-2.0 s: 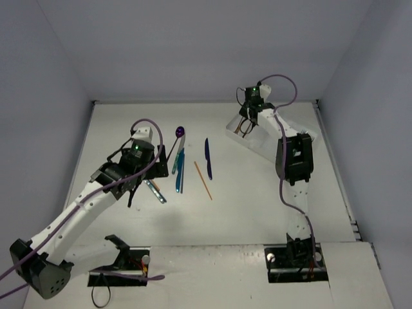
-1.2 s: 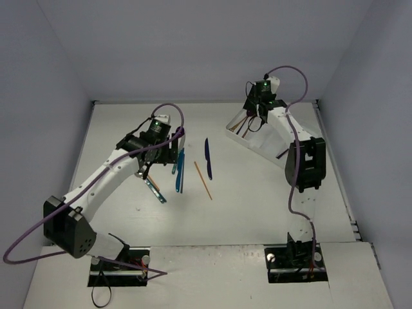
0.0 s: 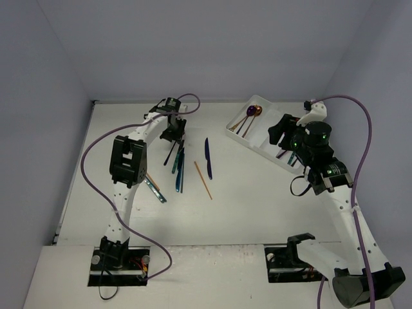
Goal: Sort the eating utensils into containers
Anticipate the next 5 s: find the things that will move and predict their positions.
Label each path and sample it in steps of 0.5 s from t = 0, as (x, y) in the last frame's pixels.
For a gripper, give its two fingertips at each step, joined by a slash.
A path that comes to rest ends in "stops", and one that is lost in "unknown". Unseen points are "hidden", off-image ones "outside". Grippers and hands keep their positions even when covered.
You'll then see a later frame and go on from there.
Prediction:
purple spoon: (174, 143) (174, 141) (177, 131) (196, 122) (200, 123) (201, 127) hidden hidden (251, 120) stops
robot's left gripper: (173, 142)/(179, 144) (175, 140)/(176, 140) (175, 121)/(176, 121) (196, 118)/(197, 117) (199, 118)/(200, 117) (198, 121)/(203, 119) (159, 150)/(177, 144) (138, 177)/(157, 171) (136, 190)/(154, 183) (136, 193)/(151, 186) (141, 188)/(149, 183)
robot's right gripper: (270, 129)/(285, 131) (270, 131)/(285, 133) (231, 137)/(248, 136) (197, 137)/(214, 134) (195, 136)/(207, 134) (201, 134)/(203, 134) (225, 123)/(227, 123) (239, 108)/(240, 109) (246, 117)/(251, 119) (246, 109)/(257, 112) (262, 112)/(274, 117)

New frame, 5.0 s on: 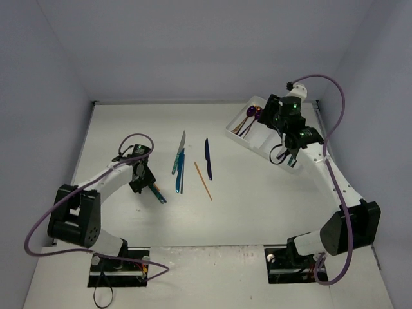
silver spoon with green handle: (149, 183) (147, 184) (147, 184) (147, 184) (148, 184) (149, 184) (149, 184) (148, 184) (147, 176) (142, 144) (159, 135)
robot's left gripper: (141, 188)/(149, 183) (143, 184)/(148, 181) (136, 178)/(145, 174) (137, 173)/(144, 170) (141, 175)/(147, 172) (155, 166)/(160, 164) (147, 169)/(154, 165) (143, 186)/(149, 183) (144, 183)/(146, 182) (138, 141)/(141, 140) (162, 137)/(164, 136)
robot's right gripper: (262, 113)/(274, 117) (262, 126)/(276, 130) (261, 127)/(274, 130) (261, 127)/(274, 131) (261, 128)/(274, 132) (261, 128)/(274, 132) (261, 128)/(274, 132) (261, 128)/(274, 132) (258, 129)/(271, 132) (206, 146)/(218, 140) (170, 164)/(181, 154)

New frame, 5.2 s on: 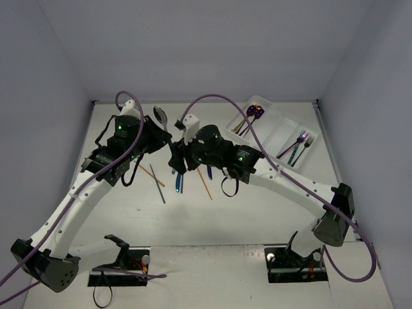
silver spoon with green handle: (167, 133) (174, 127) (212, 112) (247, 109) (245, 115) stops
orange chopstick: (203, 180) (203, 180) (203, 180) (203, 180) (203, 180) (203, 180) (203, 180) (203, 180) (202, 180) (216, 157) (254, 138)
robot's left gripper: (167, 136)/(170, 135) (165, 135)/(172, 132) (131, 159)/(151, 152) (132, 178)/(152, 173) (135, 181)/(155, 177) (135, 177)/(155, 173) (130, 173)/(151, 170) (129, 173)/(150, 169) (128, 175)/(149, 172) stops
robot's right gripper: (169, 163)/(180, 154) (176, 152)/(178, 151) (218, 126)/(220, 125) (248, 118)/(250, 119) (238, 118)/(245, 121) (236, 118)/(247, 119) (205, 168)/(215, 163) (201, 179)/(208, 175) (195, 176)/(200, 173) (203, 159)/(205, 158) (280, 117)/(282, 117)

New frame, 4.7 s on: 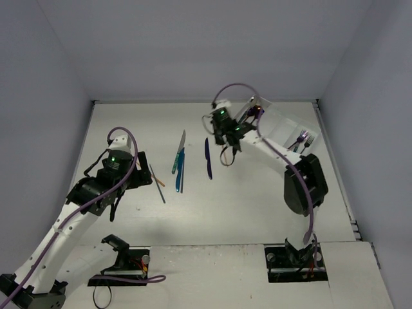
orange chopstick: (223, 145) (270, 134) (278, 136) hidden hidden hidden (278, 136) stops
blue chopstick: (157, 183) (157, 183) (157, 183) (157, 183) (157, 184) (164, 170) (185, 144) (205, 129) (213, 125) (241, 120) (276, 127)
robot's left gripper: (128, 177)/(148, 173) (128, 179)/(149, 175) (130, 179)/(151, 175) (144, 185)/(161, 181) (151, 190)/(160, 187) (159, 186)/(160, 185) (183, 141)/(185, 141) (207, 132)/(208, 132) (211, 132)/(212, 131) (176, 147)/(194, 144) (136, 166)/(159, 164)
robot's right gripper: (220, 138)/(223, 138) (283, 121)/(285, 122) (276, 126)/(283, 128) (250, 123)/(259, 124) (258, 140)/(269, 142) (256, 142)/(267, 143) (224, 145)/(235, 142) (204, 149)/(214, 144) (208, 145)/(210, 144) (234, 130)/(236, 130) (270, 135)/(272, 136)

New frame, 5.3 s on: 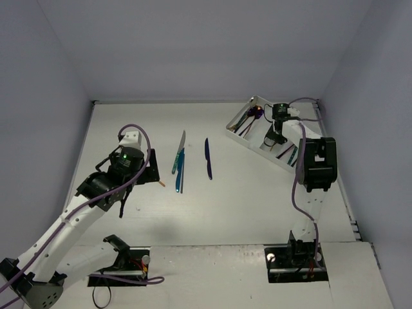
blue chopstick: (183, 173) (183, 173) (183, 173) (182, 173) (182, 173) (182, 173) (183, 173) (201, 162) (226, 152) (255, 145) (284, 138)
robot's left gripper: (131, 171)/(155, 169) (127, 174)/(151, 172) (125, 173)/(149, 172) (122, 175)/(147, 174) (121, 176)/(146, 175) (121, 177)/(146, 175) (122, 177)/(146, 175) (122, 177)/(146, 175) (122, 177)/(147, 175) (125, 179)/(149, 175) (133, 180)/(152, 174)
robot's right gripper: (271, 139)/(276, 142) (235, 124)/(244, 125) (189, 165)/(199, 164) (183, 180)/(192, 178) (184, 176)/(193, 175) (180, 176)/(189, 175) (182, 177)/(190, 177) (196, 177)/(198, 177) (249, 129)/(250, 130) (273, 137)/(274, 137) (274, 123)/(285, 129)

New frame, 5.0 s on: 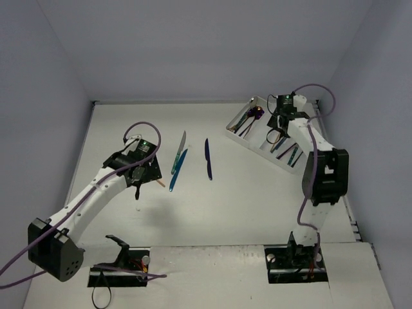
orange chopstick: (149, 173) (149, 173) (150, 173) (151, 174) (167, 148) (185, 133) (212, 130) (251, 124) (276, 135) stops
robot's left gripper: (132, 181)/(153, 175) (140, 176)/(152, 169) (149, 176)/(155, 172) (153, 177)/(154, 176) (168, 151)/(169, 150) (187, 137)/(188, 136) (191, 141)/(192, 140) (146, 156)/(166, 153) (117, 177)/(143, 174) (119, 178)/(144, 177) (121, 176)/(147, 175)
robot's right gripper: (274, 126)/(284, 131) (276, 125)/(288, 131) (272, 137)/(285, 142) (262, 139)/(275, 143) (206, 148)/(220, 145) (184, 155)/(196, 151) (189, 152)/(191, 151) (239, 140)/(241, 141) (269, 138)/(271, 139) (266, 137)/(277, 142) (213, 148)/(228, 147)

